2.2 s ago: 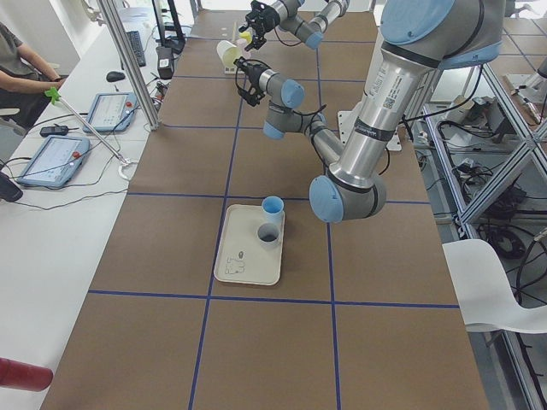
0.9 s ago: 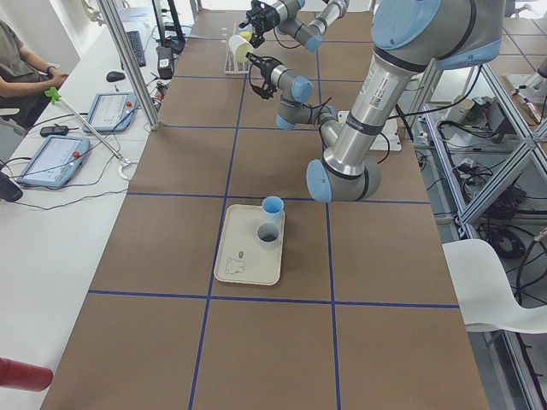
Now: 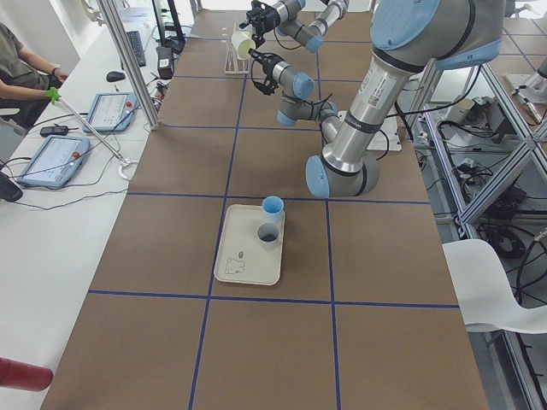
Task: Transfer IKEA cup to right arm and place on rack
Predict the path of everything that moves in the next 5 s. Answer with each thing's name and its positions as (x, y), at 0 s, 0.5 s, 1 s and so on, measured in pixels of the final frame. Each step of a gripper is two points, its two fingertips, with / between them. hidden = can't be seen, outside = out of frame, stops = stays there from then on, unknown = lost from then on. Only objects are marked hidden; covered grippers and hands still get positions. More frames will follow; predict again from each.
cream cup: (243, 44) (246, 42) (248, 40) (249, 40) (248, 39) (248, 38) (237, 29) (225, 21) (213, 15) stops
robot's left gripper: (250, 51)/(250, 51) (253, 48)/(253, 47) (256, 46)/(256, 46) (257, 46)/(257, 45) (260, 47)/(255, 44) (265, 51)/(252, 42) (265, 47)/(252, 36) (262, 49)/(251, 35) (256, 54)/(247, 34) (257, 67)/(252, 44) (258, 75)/(255, 51)
robot's right gripper: (240, 29)/(244, 48) (240, 30)/(243, 49) (239, 30)/(243, 49) (239, 32)/(242, 49) (238, 35)/(241, 49) (236, 32)/(239, 46) (225, 20)/(228, 33) (213, 15)/(217, 24) (204, 12)/(209, 15) (205, 9)/(209, 6) (207, 12)/(212, 6)

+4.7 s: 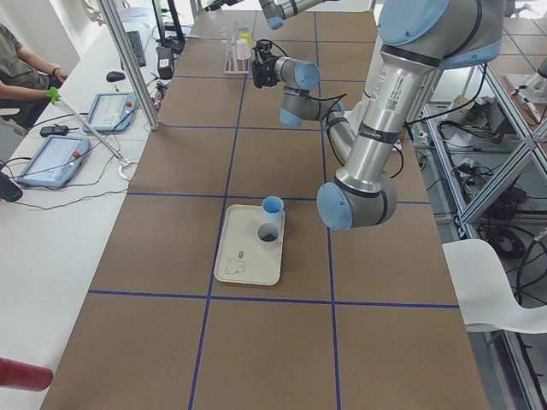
cream cup: (215, 14) (217, 19) (220, 23) (222, 27) (223, 31) (224, 35) stops
robot's left gripper: (258, 73)/(254, 49) (258, 76)/(255, 51) (258, 77)/(255, 52) (258, 77)/(255, 53) (259, 77)/(255, 52) (258, 77)/(255, 52) (249, 89)/(247, 64) (240, 134)/(243, 110) (248, 185)/(255, 163) (257, 218)/(266, 197) (256, 243)/(267, 223)
robot's right gripper: (206, 10)/(211, 5) (209, 16)/(213, 10) (212, 22)/(216, 15) (214, 25)/(218, 18) (216, 27)/(221, 17) (215, 25)/(219, 15) (213, 13)/(216, 6) (218, 8)/(222, 9) (228, 19)/(233, 25) (231, 25)/(235, 32) (234, 31)/(238, 38)

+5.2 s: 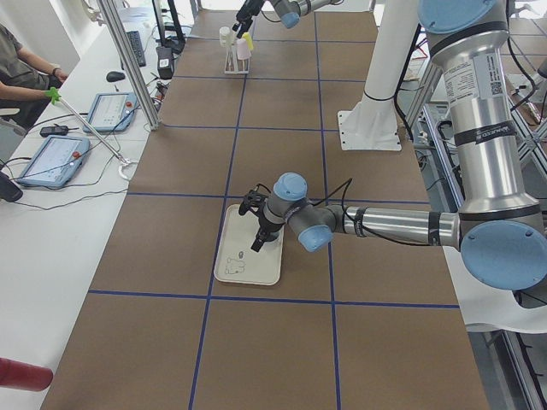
grey cup: (268, 236) (268, 236) (268, 236) (268, 236) (267, 239) (239, 232) (207, 220) (188, 170) (179, 125) (192, 93) (202, 80)
robot's left gripper: (255, 247)/(266, 228) (255, 250)/(265, 232) (257, 247)/(265, 234) (255, 246)/(261, 236) (259, 244)/(261, 242) (239, 250)/(240, 249) (201, 224)/(201, 223) (179, 173)/(179, 172) (181, 134)/(180, 133) (197, 105)/(197, 104) (208, 88)/(208, 87)
robot's right gripper: (234, 31)/(238, 38) (234, 32)/(238, 38) (235, 31)/(238, 38) (235, 30)/(238, 38) (235, 30)/(238, 38) (235, 30)/(238, 38) (235, 30)/(238, 38) (233, 29)/(236, 37) (230, 30)/(235, 40) (232, 38)/(237, 50) (239, 45)/(244, 60)

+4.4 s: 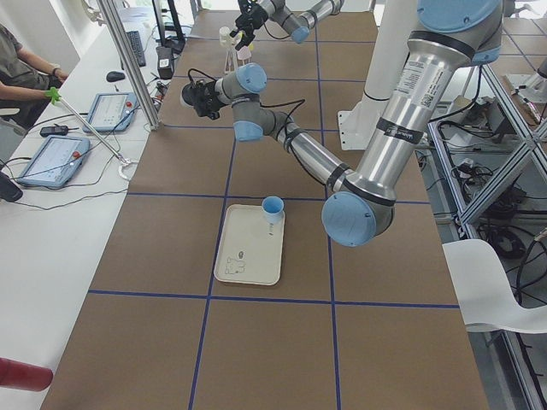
grey cup: (191, 95) (201, 81) (210, 68) (219, 60) (229, 52) (233, 50) (237, 51) (240, 51) (242, 51) stops
robot's left gripper: (195, 108)/(194, 107) (208, 89)/(207, 88) (216, 78)/(216, 77) (232, 62)/(231, 62) (237, 60)/(236, 60) (241, 59)/(241, 59) (245, 59)/(244, 58) (249, 59)/(249, 58) stops
robot's right gripper: (231, 37)/(236, 49) (238, 44)/(243, 60) (244, 43)/(248, 61) (243, 41)/(246, 60) (240, 37)/(244, 57) stops

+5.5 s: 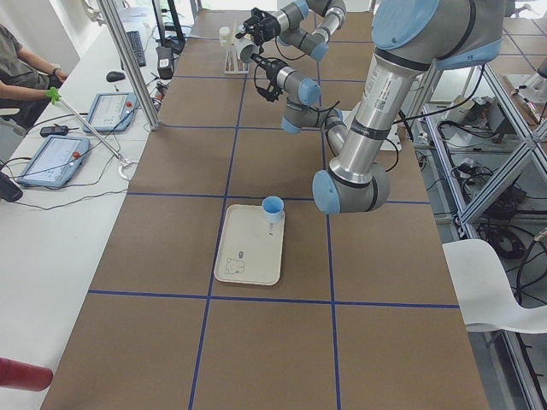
grey cup: (246, 50) (240, 45) (233, 41) (227, 37) (212, 36) (212, 32) (216, 28) (219, 24) (221, 27) (223, 32) (224, 36)
robot's left gripper: (253, 56)/(252, 56) (255, 59)/(251, 57) (261, 64)/(248, 53) (261, 61)/(249, 48) (261, 68)/(250, 53) (261, 74)/(251, 58) stops
robot's right gripper: (237, 38)/(241, 56) (236, 41)/(239, 55) (234, 38)/(237, 53) (217, 27)/(220, 41) (202, 28)/(206, 38) (199, 26)/(204, 30) (207, 22)/(211, 19) (211, 20)/(215, 15) (212, 23)/(216, 17) (214, 30)/(218, 23) (216, 33)/(220, 27)

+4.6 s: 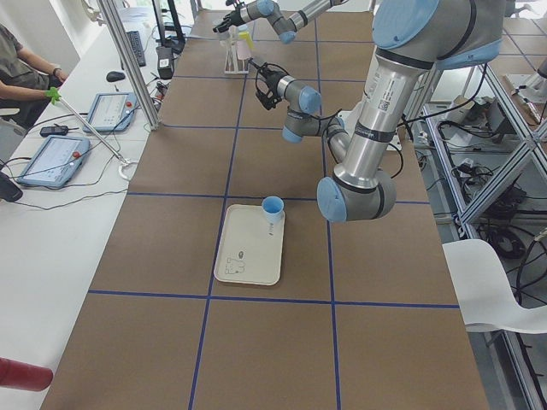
robot's left gripper: (261, 76)/(251, 60) (261, 76)/(251, 60) (261, 76)/(251, 60) (261, 76)/(251, 60) (261, 76)/(251, 60) (261, 76)/(251, 60) (262, 77)/(252, 60) (257, 93)/(248, 73) (256, 108)/(251, 83) (256, 128)/(255, 104) (253, 148)/(257, 127)
robot's right gripper: (214, 31)/(218, 24) (216, 34)/(220, 27) (218, 36)/(221, 29) (218, 34)/(222, 27) (218, 32)/(222, 25) (219, 31)/(224, 21) (216, 23)/(220, 14) (217, 13)/(222, 4) (225, 19)/(228, 14) (227, 22)/(233, 24) (229, 24)/(235, 31)

